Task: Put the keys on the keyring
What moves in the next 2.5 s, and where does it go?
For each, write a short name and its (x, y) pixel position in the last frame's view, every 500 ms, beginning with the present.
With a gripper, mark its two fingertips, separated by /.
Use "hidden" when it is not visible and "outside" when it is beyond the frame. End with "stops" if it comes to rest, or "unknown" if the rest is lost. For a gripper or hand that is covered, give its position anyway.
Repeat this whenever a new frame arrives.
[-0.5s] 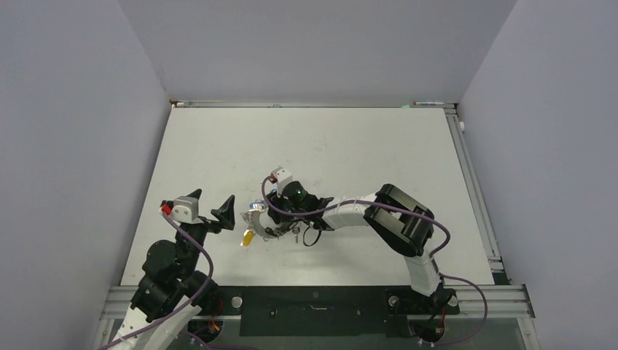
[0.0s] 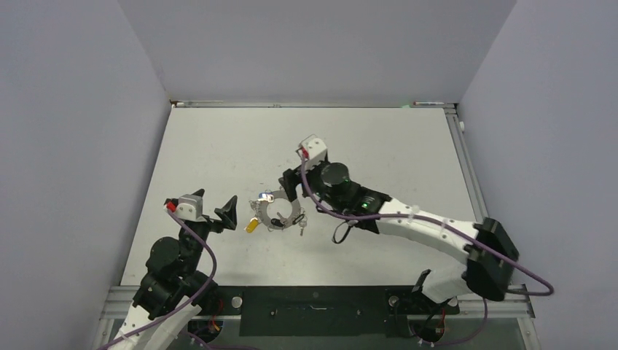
robot's left gripper: (205, 190)/(234, 196) (204, 191)/(234, 196) (204, 190)/(235, 195) (209, 196)/(239, 197) (201, 193)/(230, 190) (199, 186)/(225, 182)
robot's right gripper: (282, 178)/(302, 164) (371, 185)/(397, 185) (419, 190)/(441, 200) (413, 181)/(439, 190) (399, 181)/(424, 184) (398, 178)/(423, 181)

